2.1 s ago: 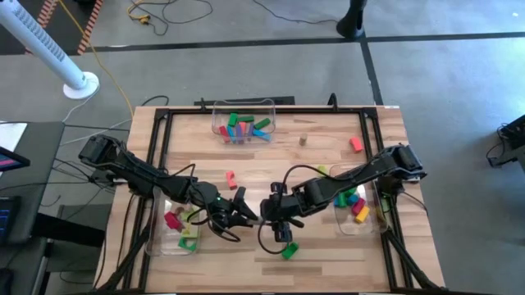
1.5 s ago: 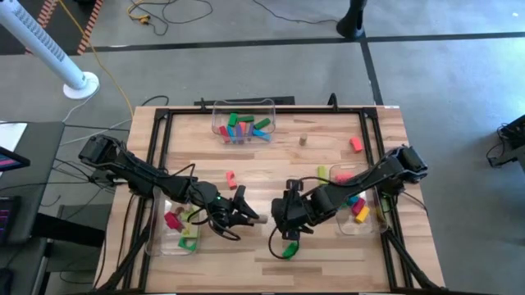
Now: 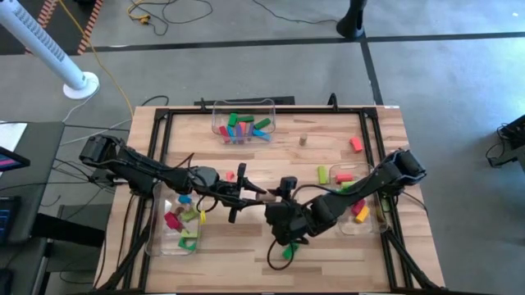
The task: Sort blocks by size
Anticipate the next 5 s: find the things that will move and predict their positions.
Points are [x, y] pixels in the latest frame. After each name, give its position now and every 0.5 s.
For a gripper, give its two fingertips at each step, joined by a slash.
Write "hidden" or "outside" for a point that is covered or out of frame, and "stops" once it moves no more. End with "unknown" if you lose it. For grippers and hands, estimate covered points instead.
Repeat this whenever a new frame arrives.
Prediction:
plain wooden cylinder: [266, 197] [266, 197] [276, 195] [304, 199] [335, 211] [344, 214] [348, 214] [352, 215] hidden hidden hidden
robot's left gripper: [266, 194]/[264, 202] [266, 194]/[264, 202] [266, 193]/[264, 203] [266, 194]/[263, 204] [264, 196]/[261, 206] [264, 196]/[261, 206] [264, 196]/[261, 206] [263, 196]/[260, 206] [256, 189]/[254, 199] [248, 187]/[246, 197] [247, 195]/[244, 205]
robot's right gripper: [266, 203]/[268, 190] [266, 199]/[268, 191] [274, 197]/[277, 189] [310, 193]/[315, 185] [342, 199]/[348, 193] [354, 207]/[361, 201] [352, 208]/[362, 201] [349, 206]/[360, 198] [339, 206]/[349, 196] [321, 216]/[328, 203] [296, 248]/[295, 232]

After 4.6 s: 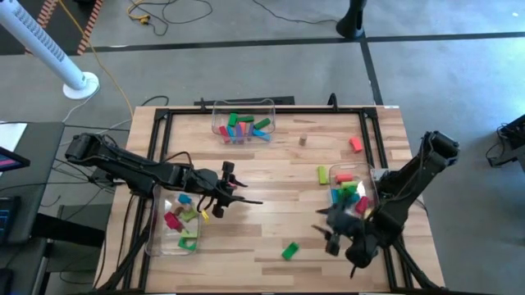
green arch block: [290, 251] [290, 251] [291, 250] [292, 250] [293, 249] [290, 247] [286, 245] [270, 236] [260, 223] stops
robot's left gripper: [247, 188]/[245, 197] [247, 197]/[244, 207] [245, 205]/[242, 215] [244, 211]/[240, 221] [243, 211]/[239, 221] [243, 211]/[239, 221] [243, 216]/[238, 226] [245, 221]/[239, 229] [247, 217]/[243, 223] [249, 217]/[245, 223] [257, 217]/[254, 223]
robot's right gripper: [314, 224]/[319, 209] [294, 249]/[292, 234] [294, 258]/[290, 243] [293, 259]/[287, 245] [298, 254]/[292, 241] [299, 251]/[295, 240] [297, 250]/[295, 241] [274, 243]/[272, 233] [261, 228]/[261, 218] stops

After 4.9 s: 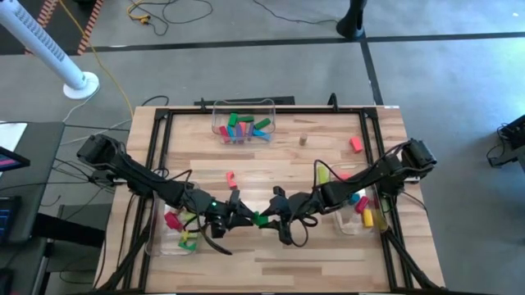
green arch block: [258, 220] [261, 220] [262, 221] [262, 223] [262, 223] [257, 225] [253, 229] [253, 229] [252, 230] [241, 222] [229, 213]
robot's left gripper: [257, 218]/[254, 224] [256, 218]/[252, 225] [256, 220]/[252, 226] [257, 218]/[252, 225] [258, 219]/[250, 229] [257, 222]/[250, 232] [255, 222]/[246, 232] [253, 225]/[247, 232] [252, 227]/[248, 232] [251, 228]/[246, 232] [238, 214]/[235, 219]
robot's right gripper: [259, 226]/[259, 216] [262, 228]/[261, 218] [263, 230]/[262, 221] [263, 231]/[263, 222] [263, 231]/[263, 222] [256, 235]/[256, 227] [256, 236]/[255, 227] [255, 236]/[254, 227] [254, 236]/[253, 228] [257, 241]/[254, 227] [263, 238]/[260, 223]

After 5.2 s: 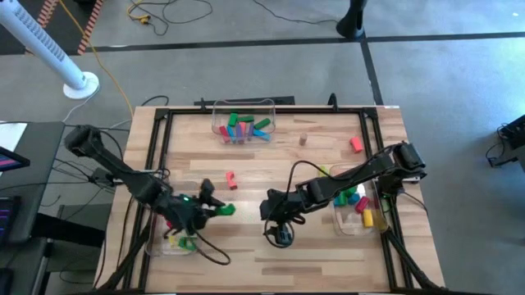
green arch block: [225, 210] [196, 205] [178, 206] [172, 206] [172, 206] [171, 206] hidden hidden hidden [165, 206] [165, 206]
robot's left gripper: [226, 206]/[223, 213] [193, 199]/[191, 207] [179, 201]/[177, 209] [176, 200]/[175, 208] [177, 198]/[176, 211] [183, 196]/[181, 209] [204, 197]/[202, 211] [221, 196]/[219, 209] [230, 192]/[228, 205] [229, 180]/[228, 192] [237, 185]/[237, 198]
robot's right gripper: [264, 235]/[262, 220] [270, 240]/[267, 224] [270, 237]/[269, 221] [270, 236]/[269, 220] [269, 233]/[268, 217] [267, 228]/[267, 212] [266, 222]/[267, 206] [262, 208]/[264, 193] [251, 201]/[254, 187] [246, 194]/[248, 180] [239, 189]/[241, 175]

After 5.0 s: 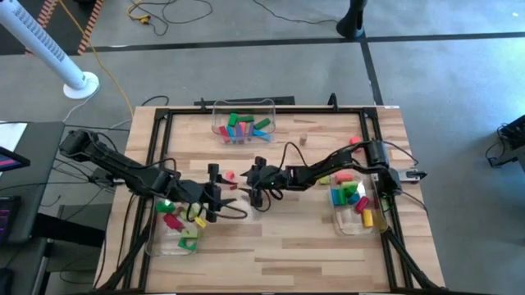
coral red arch block: [231, 180] [231, 180] [231, 180] [231, 180] [231, 180] [233, 185] [239, 197] [250, 200] [259, 199] stops
robot's left gripper: [237, 185]/[237, 198] [239, 188]/[237, 201] [238, 189]/[237, 203] [238, 190]/[237, 204] [238, 190]/[237, 204] [238, 191]/[236, 205] [239, 193]/[237, 206] [243, 193]/[242, 207] [248, 189]/[245, 204] [250, 183]/[247, 198] [250, 186]/[245, 201]
robot's right gripper: [239, 189]/[241, 175] [235, 186]/[236, 172] [234, 189]/[236, 176] [234, 191]/[234, 179] [234, 189]/[234, 183] [234, 190]/[234, 187] [242, 205]/[241, 201] [256, 208]/[256, 204] [262, 206]/[262, 202] [259, 207]/[260, 204] [256, 205]/[257, 202]

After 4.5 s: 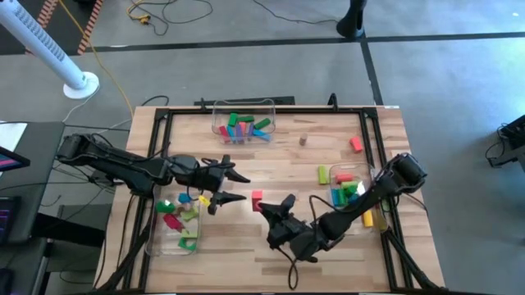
coral red arch block: [257, 201] [255, 199] [253, 197] [253, 194] [252, 193] [237, 194] [208, 197] [194, 201] [191, 205] [189, 207] [188, 209]
robot's left gripper: [250, 183]/[247, 198] [250, 186]/[245, 201] [258, 192]/[252, 206] [259, 191]/[255, 201] [258, 191]/[256, 198] [246, 194]/[244, 201] [209, 194]/[208, 201] [188, 201]/[188, 207] [185, 201]/[186, 211] [198, 198]/[197, 210] [223, 194]/[221, 207]
robot's right gripper: [259, 207]/[260, 204] [256, 205]/[257, 202] [254, 202]/[255, 200] [255, 201]/[255, 198] [256, 199]/[258, 194] [263, 206]/[267, 195] [275, 210]/[279, 199] [275, 208]/[279, 197] [275, 208]/[279, 197] [280, 199]/[285, 188] [301, 170]/[308, 158]

